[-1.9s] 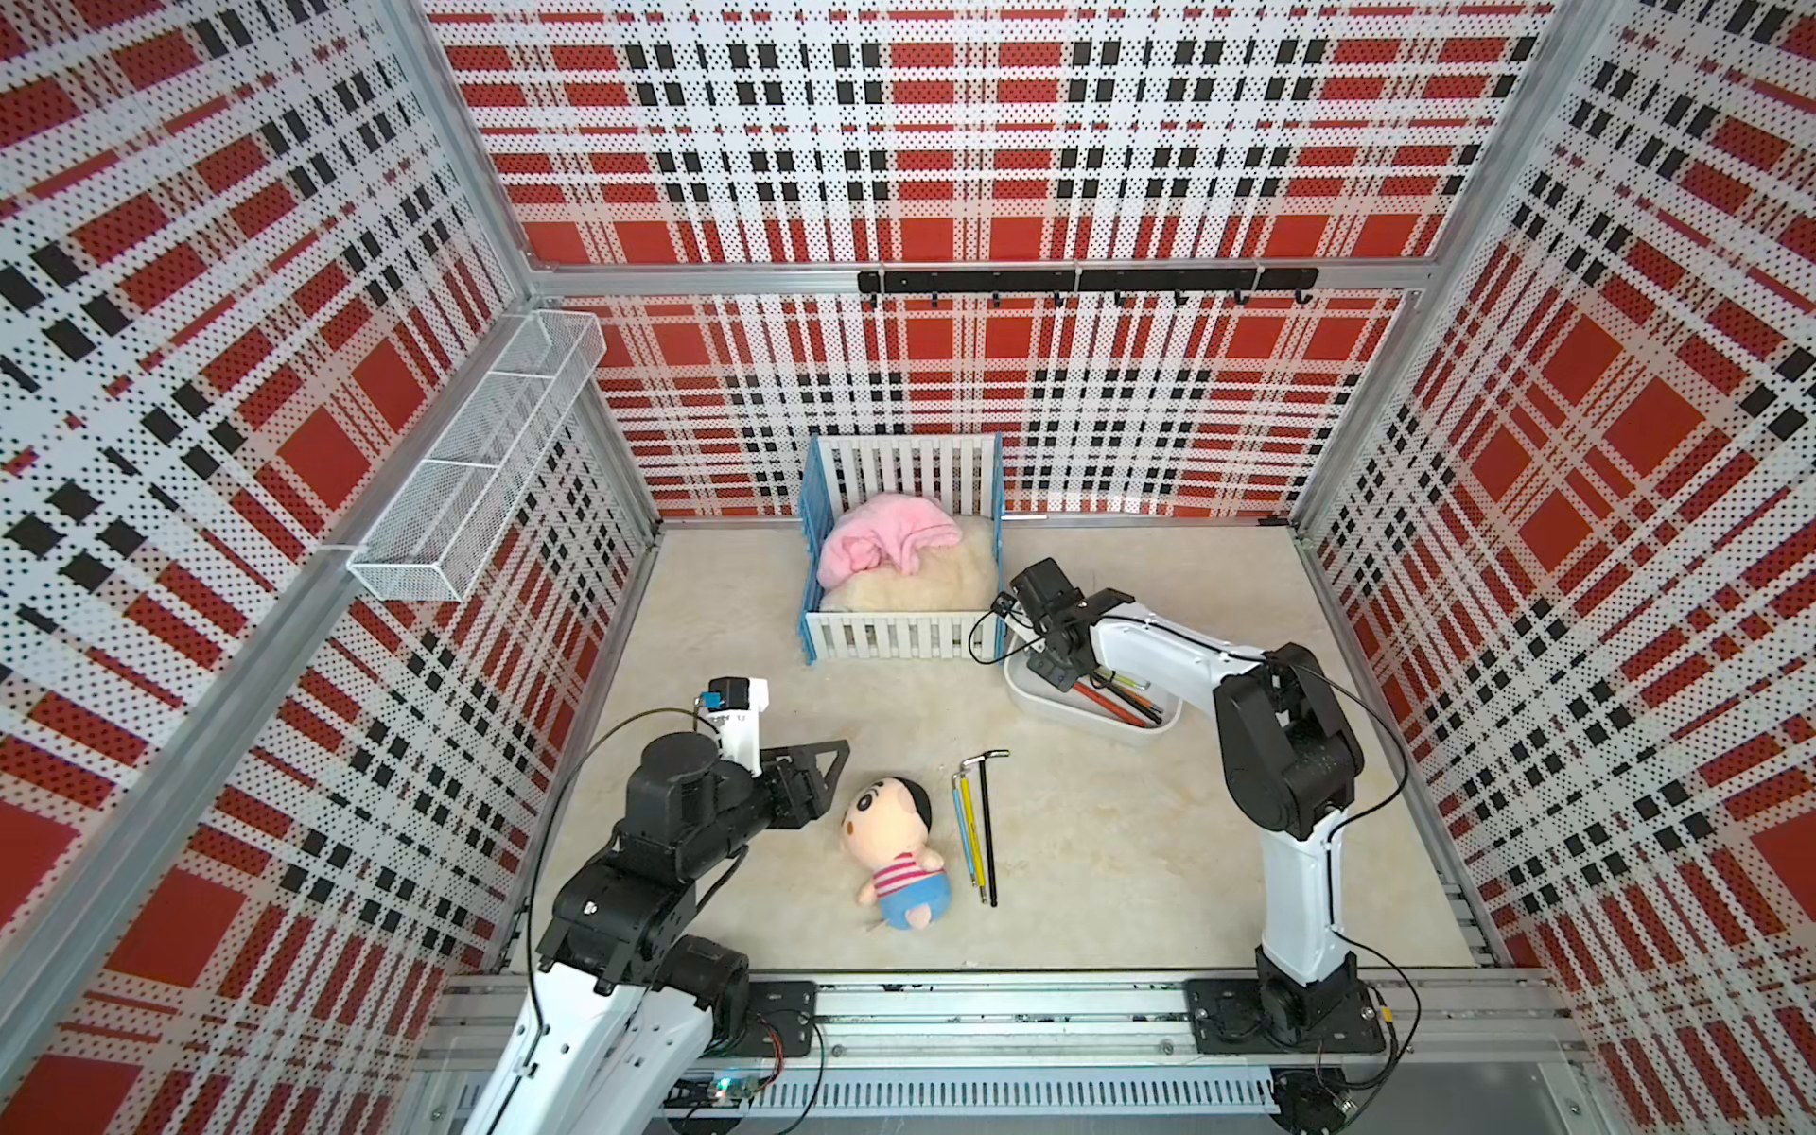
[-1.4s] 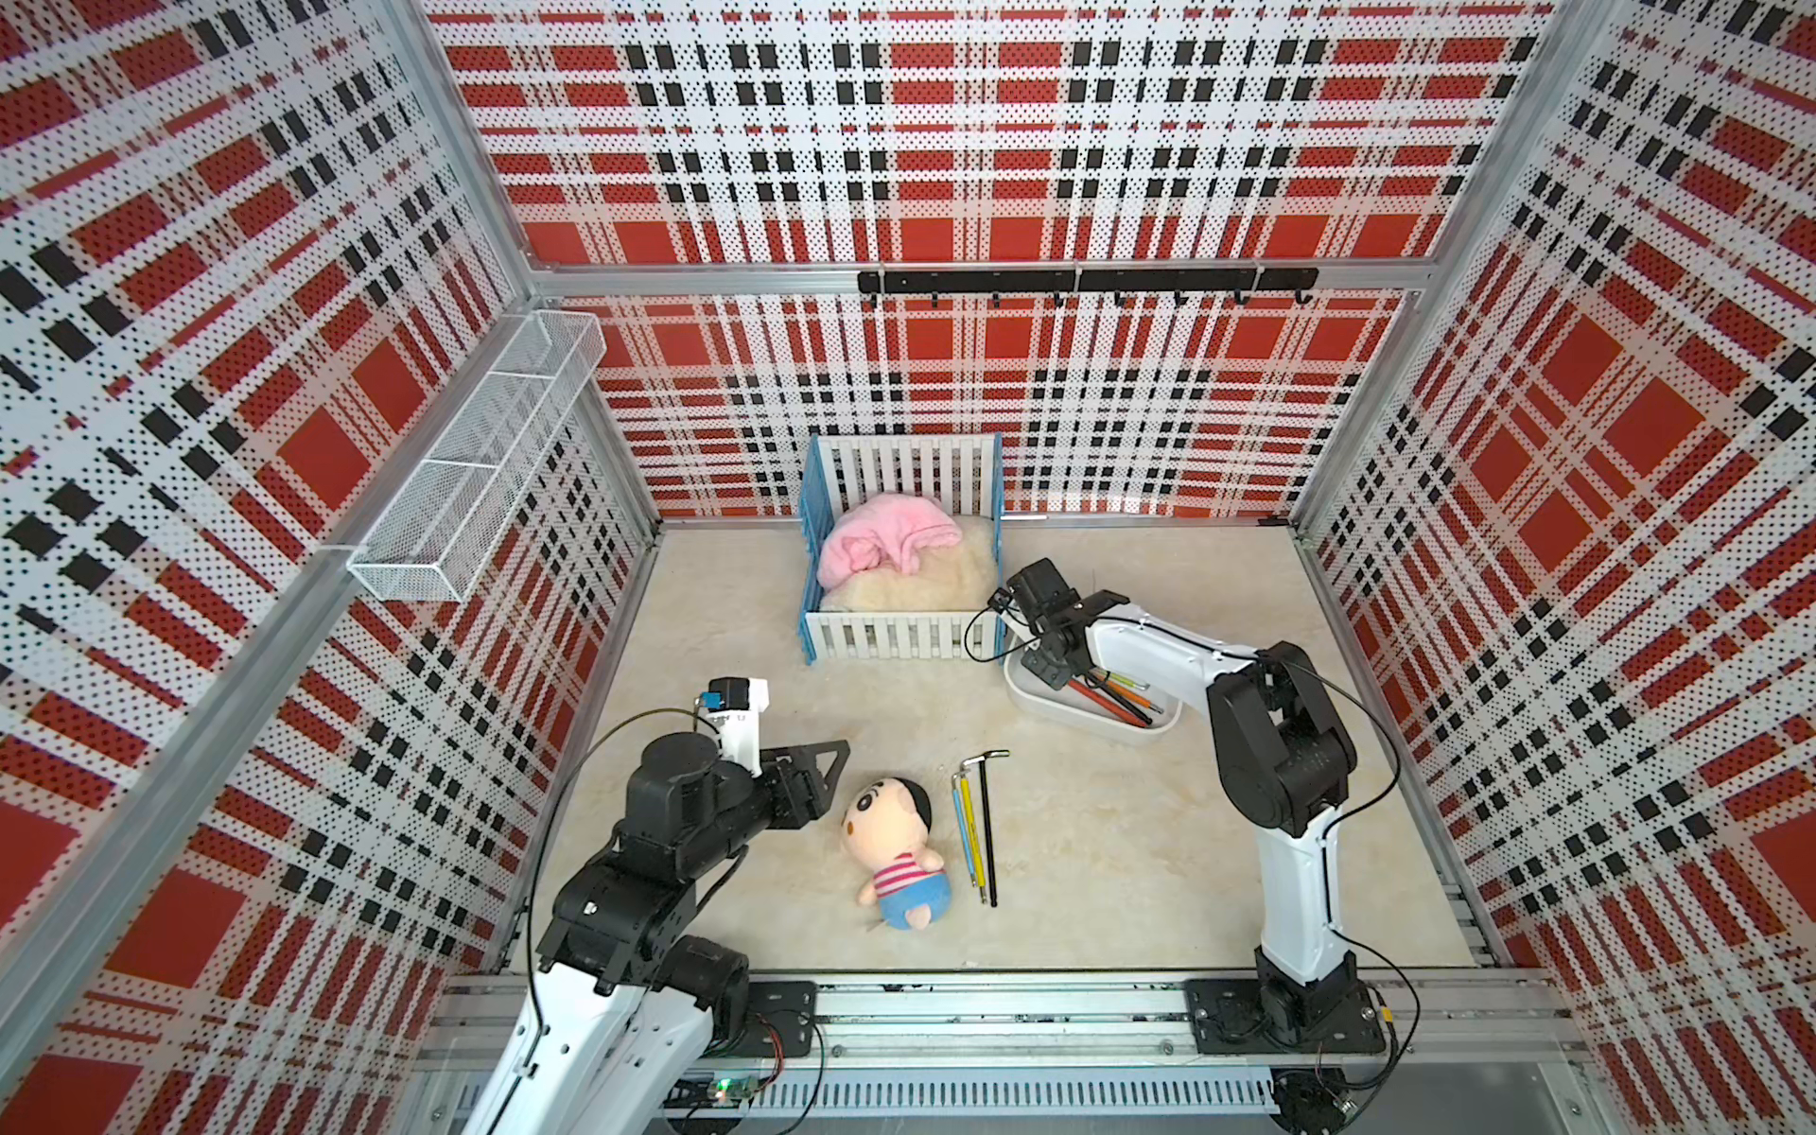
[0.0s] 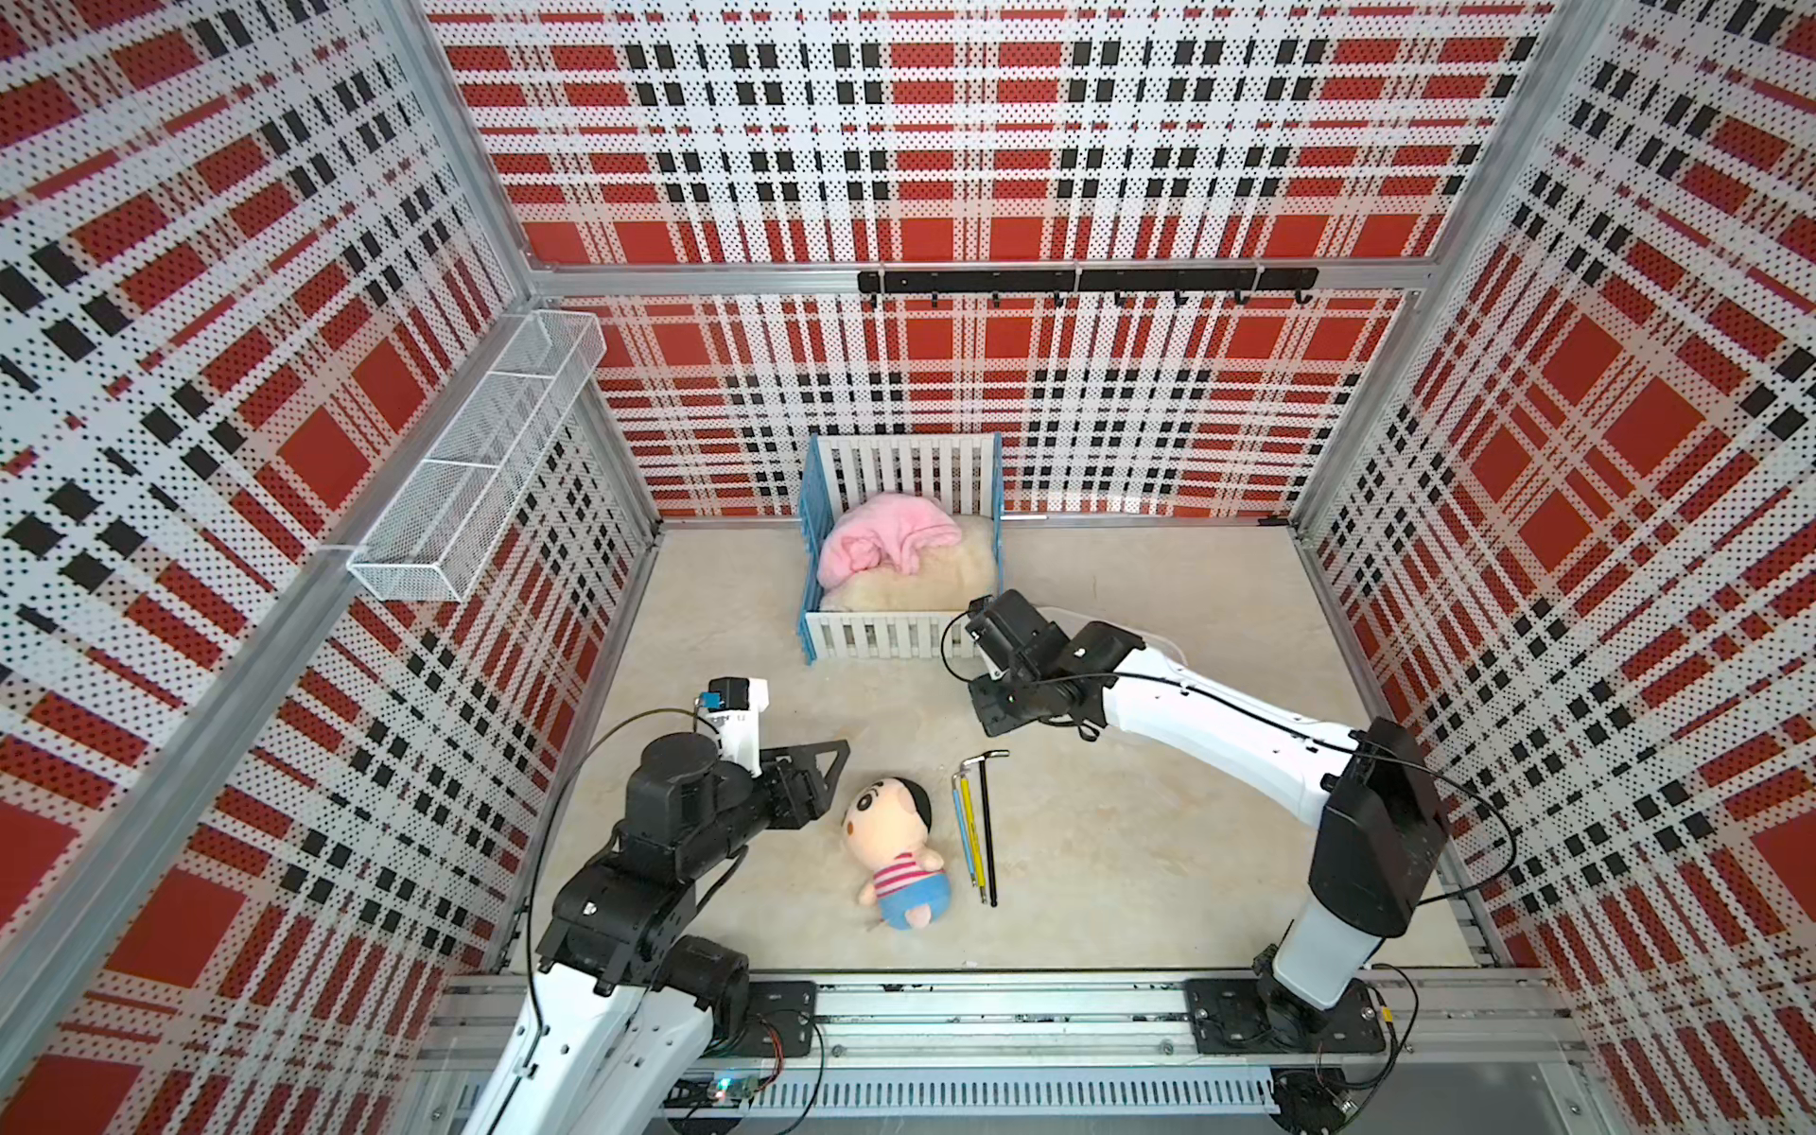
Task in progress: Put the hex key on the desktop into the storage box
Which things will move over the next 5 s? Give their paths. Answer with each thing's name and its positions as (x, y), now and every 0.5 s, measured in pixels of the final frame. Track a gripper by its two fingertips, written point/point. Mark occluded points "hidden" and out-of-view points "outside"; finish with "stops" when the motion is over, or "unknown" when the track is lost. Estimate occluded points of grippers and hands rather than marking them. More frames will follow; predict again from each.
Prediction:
black hex key: (990, 826) (990, 826) (990, 826) (990, 826) (990, 826) (994, 821) (1006, 792) (1057, 708) (1119, 625) (1108, 640) (1096, 661)
right gripper: (990, 732)/(1013, 726) (982, 775)/(1005, 771) (977, 797)/(1000, 794) (978, 800)/(999, 797) (981, 800)/(997, 799) (985, 793)/(999, 793) (996, 765)/(1010, 765) (1046, 686)/(1060, 686) (1105, 608)/(1119, 607) (1085, 629)/(1097, 621) (1066, 653)/(1078, 641)

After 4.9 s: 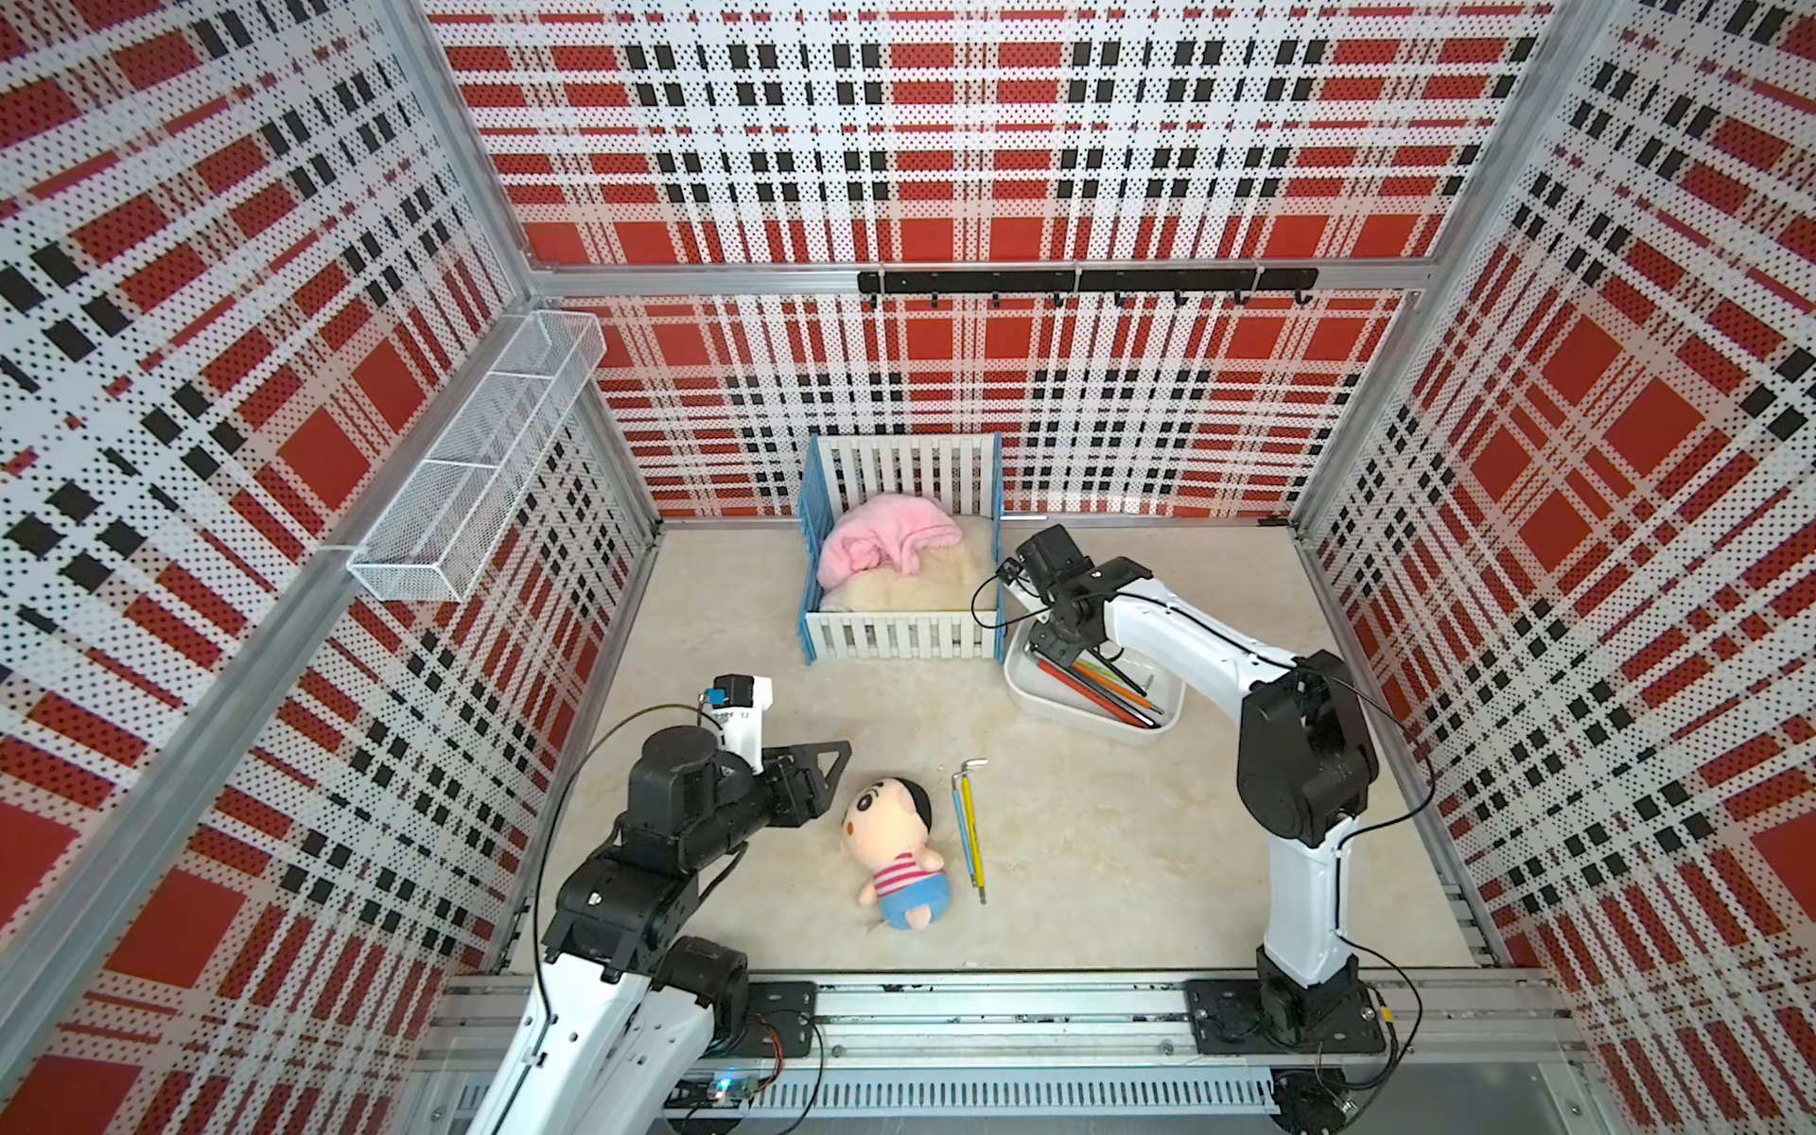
right gripper: (1067, 650)/(1078, 638) (1064, 664)/(1075, 653) (1058, 670)/(1073, 655) (1053, 675)/(1073, 658) (1055, 679)/(1075, 662) (1018, 703)/(1040, 691) (973, 771)/(995, 766) (959, 809)/(982, 806) stops

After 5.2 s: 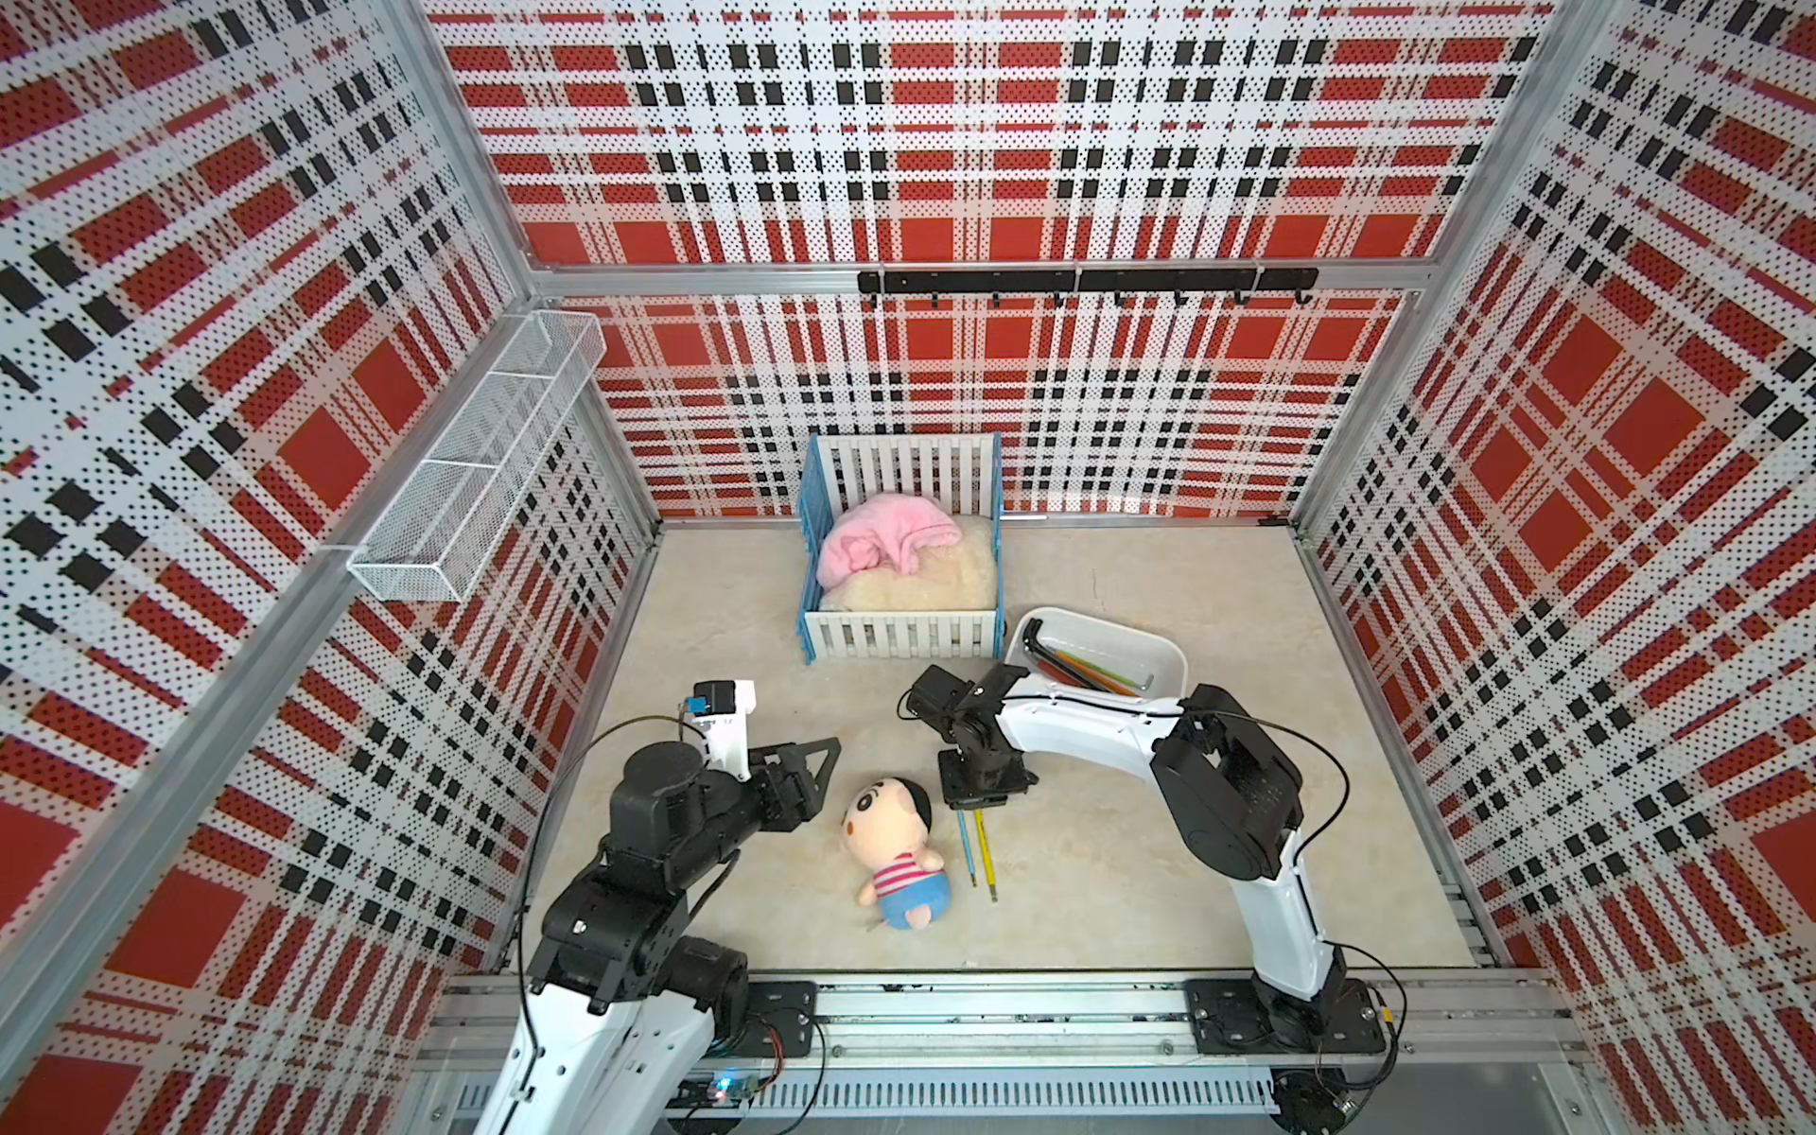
yellow hex key: (982, 829) (990, 820) (1019, 772) (1118, 647) (1126, 641) (1107, 669) (1107, 681) (1107, 681) (1107, 681) hidden (1107, 681)
right gripper: (973, 806)/(985, 806) (982, 797)/(993, 797) (1010, 752)/(1021, 752) (1109, 636)/(1121, 636) (1115, 638)/(1126, 630) (1081, 660)/(1090, 652) (1081, 672)/(1090, 663) (1077, 670)/(1092, 658) (1053, 676)/(1072, 664) (993, 720)/(1016, 712) (953, 797)/(976, 794)

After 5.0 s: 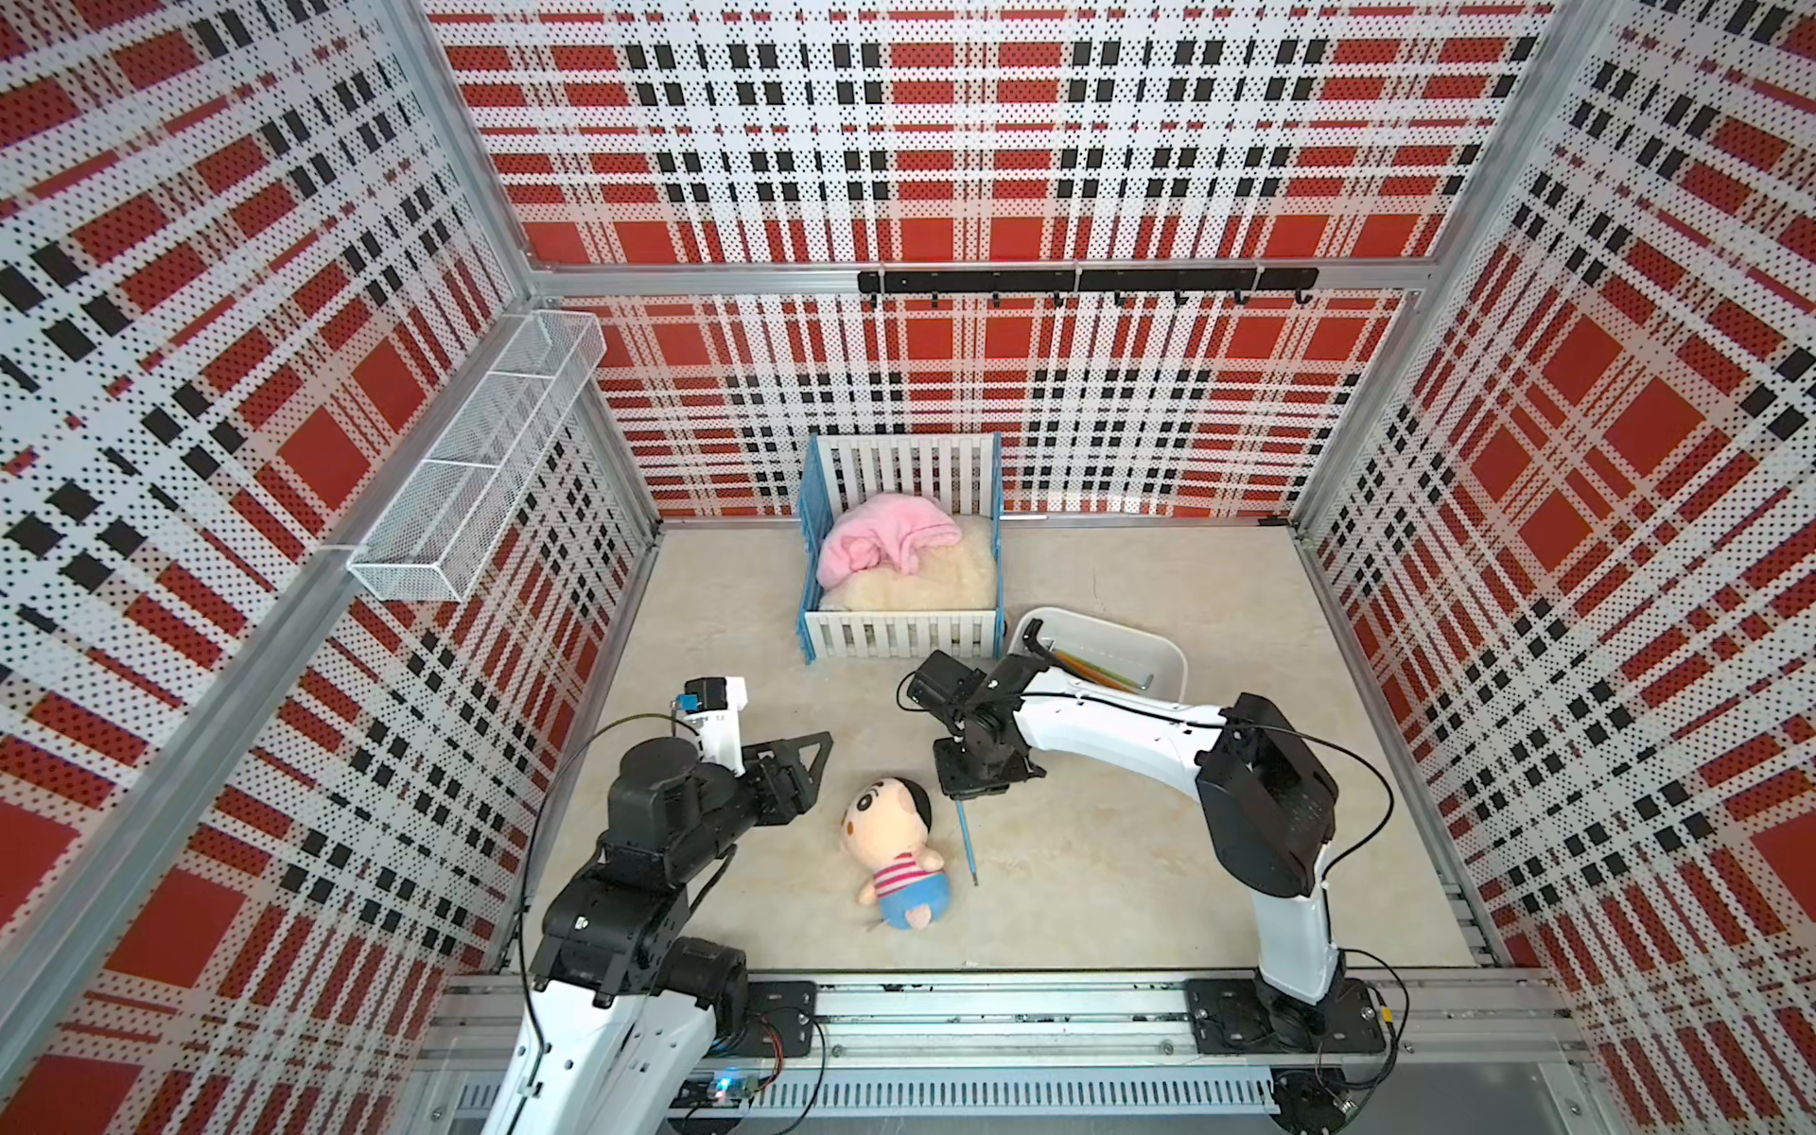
blue hex key: (965, 826) (965, 826) (965, 826) (968, 826) (970, 823) (982, 804) (1039, 737) (1113, 652) (1105, 664) (1098, 678) (1098, 678)
right gripper: (953, 797)/(976, 794) (950, 809)/(973, 806) (953, 809)/(970, 806) (959, 809)/(970, 806) (962, 806)/(973, 803) (972, 786)/(983, 784) (1027, 721)/(1039, 718) (1101, 639)/(1112, 635) (1090, 656)/(1099, 649) (1078, 675)/(1090, 664) (1075, 678)/(1093, 664)

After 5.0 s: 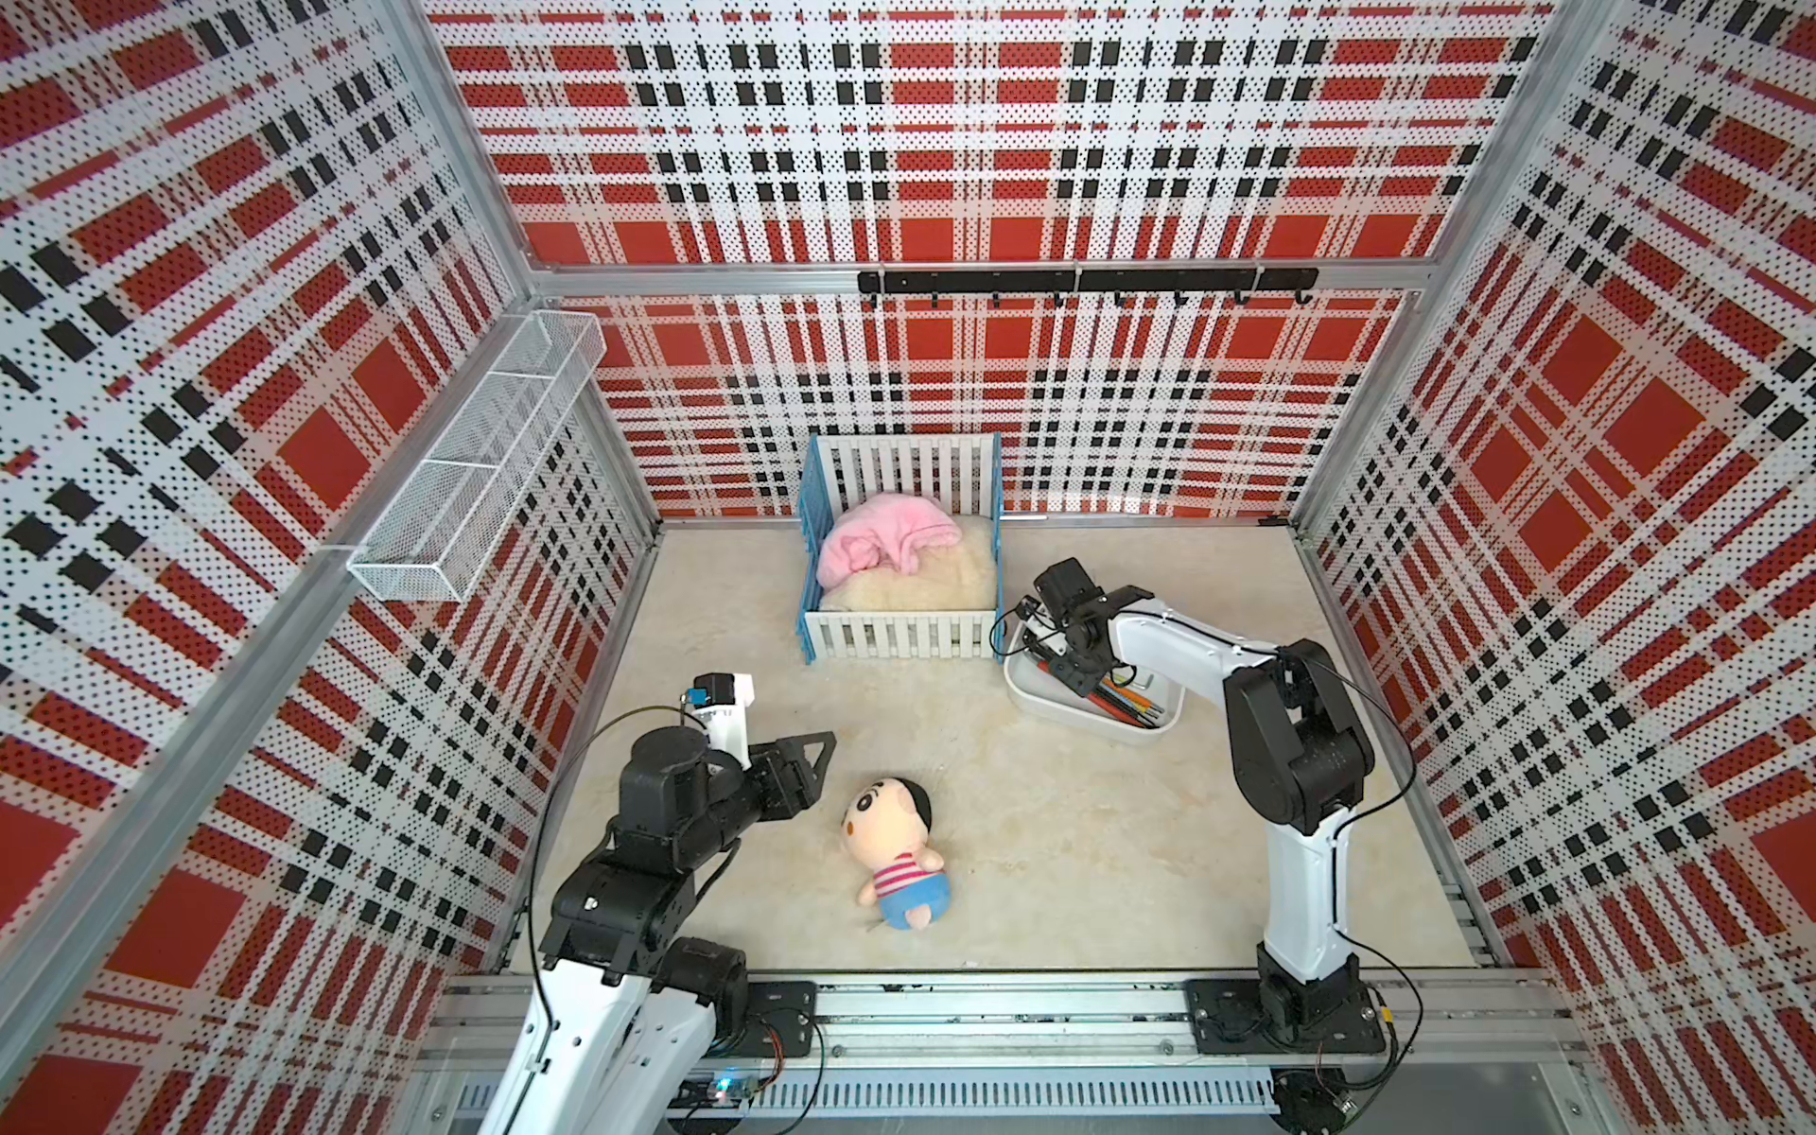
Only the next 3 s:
left gripper: (834, 735)/(820, 786) (831, 718)/(820, 772) (752, 613)/(783, 670) (661, 715)/(741, 681) (664, 704)/(743, 675) (672, 690)/(747, 666) (680, 681)/(754, 661)
right gripper: (1075, 678)/(1093, 664) (1095, 590)/(1124, 587) (1200, 638)/(1220, 590) (1172, 707)/(1180, 664) (1175, 709)/(1186, 661) (1182, 707)/(1196, 657) (1186, 707)/(1200, 655)

